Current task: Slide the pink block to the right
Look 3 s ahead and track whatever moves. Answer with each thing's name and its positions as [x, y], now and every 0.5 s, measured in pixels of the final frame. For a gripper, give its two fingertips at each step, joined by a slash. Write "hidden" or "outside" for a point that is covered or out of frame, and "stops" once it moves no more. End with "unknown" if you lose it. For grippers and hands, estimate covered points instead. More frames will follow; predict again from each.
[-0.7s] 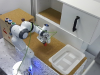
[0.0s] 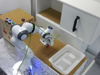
pinkish-red block: [48, 46] [49, 48] [50, 48] stops
gripper: [48, 44]/[47, 44] [49, 45]/[49, 45] [50, 45]/[50, 45] [50, 41]/[49, 41] [50, 40]/[46, 36] stops

